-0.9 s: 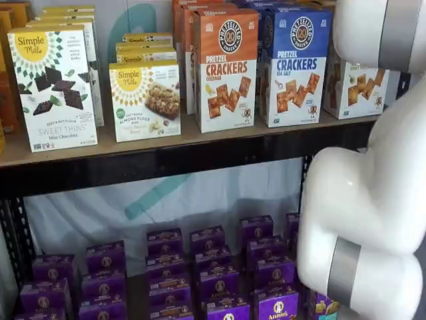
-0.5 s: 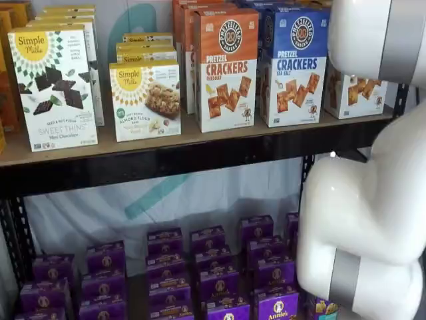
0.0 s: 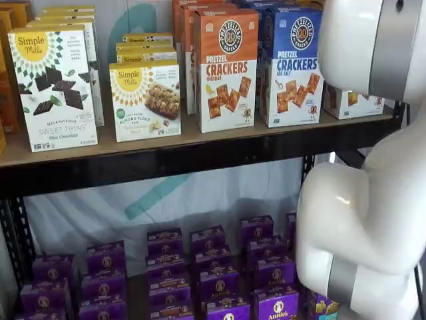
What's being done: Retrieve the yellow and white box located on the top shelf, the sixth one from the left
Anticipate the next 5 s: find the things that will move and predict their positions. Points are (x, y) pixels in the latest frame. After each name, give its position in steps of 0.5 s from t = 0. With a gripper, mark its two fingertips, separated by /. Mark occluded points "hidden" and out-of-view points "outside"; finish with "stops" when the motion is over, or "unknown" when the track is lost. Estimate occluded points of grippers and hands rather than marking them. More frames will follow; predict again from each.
robot gripper: (367, 61)/(425, 57) (365, 63)/(423, 59) (366, 63)/(424, 59) (365, 60)/(422, 56) (357, 52)/(414, 48) (349, 47)/(405, 43) (345, 44)/(400, 40) (344, 43)/(398, 39) (347, 43)/(396, 39) stops

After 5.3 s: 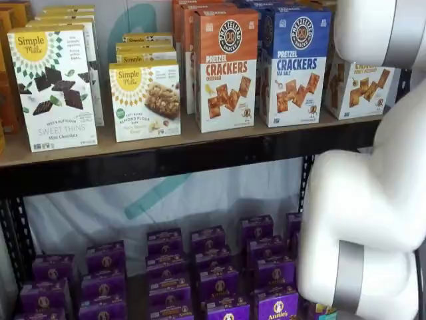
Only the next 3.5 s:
yellow and white pretzel crackers box: (365, 65) (366, 64) (366, 64) (367, 64) (368, 64) (370, 63) (377, 66) (385, 72)
robot gripper: (351, 43)/(395, 39) (351, 42)/(396, 39) (352, 42)/(396, 39) (352, 42)/(397, 39) (353, 42)/(397, 39) (355, 42)/(400, 38) (363, 44)/(409, 41) (370, 49)/(417, 45)

